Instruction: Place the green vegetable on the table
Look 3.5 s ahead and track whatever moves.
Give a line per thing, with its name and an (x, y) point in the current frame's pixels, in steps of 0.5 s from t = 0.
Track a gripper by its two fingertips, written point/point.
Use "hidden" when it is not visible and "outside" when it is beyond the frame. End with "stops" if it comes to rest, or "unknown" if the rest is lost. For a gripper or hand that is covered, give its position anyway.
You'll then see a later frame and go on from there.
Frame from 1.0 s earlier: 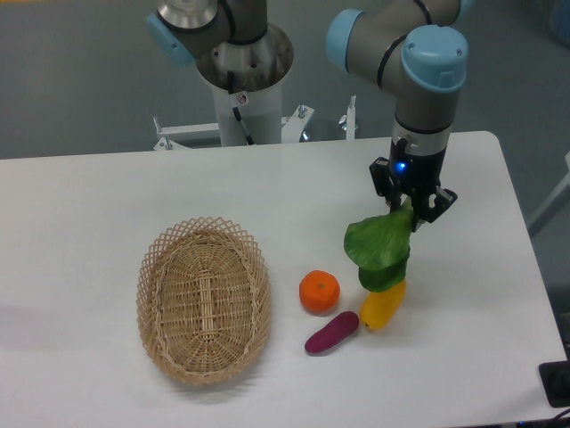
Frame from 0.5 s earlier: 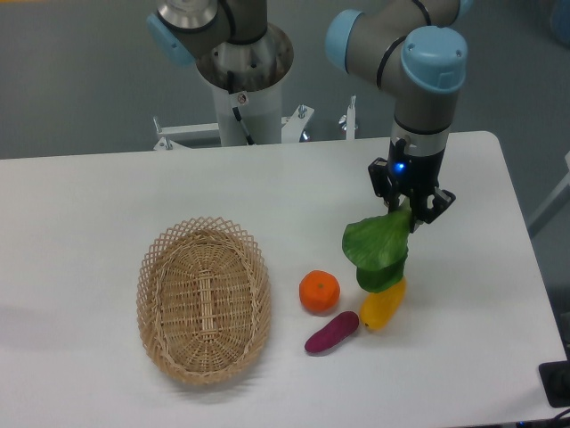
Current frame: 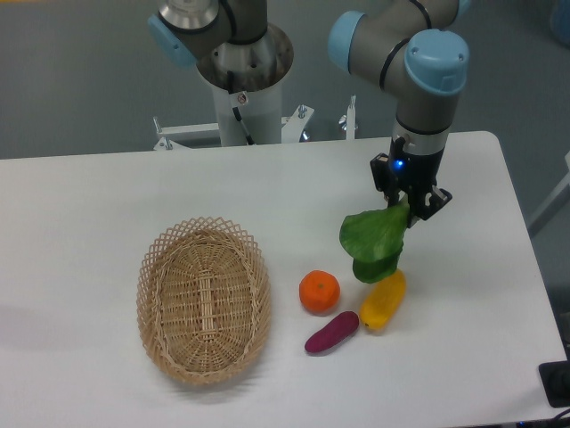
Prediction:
green bok choy: (378, 239) (371, 230) (361, 238) (354, 244) stops
gripper: (412, 223)/(392, 210) (408, 221)/(393, 205) (390, 232)/(378, 214) (385, 234)/(369, 212) (405, 241)/(376, 208) (433, 227)/(391, 201) (488, 197)/(438, 178) (500, 174)/(456, 151)

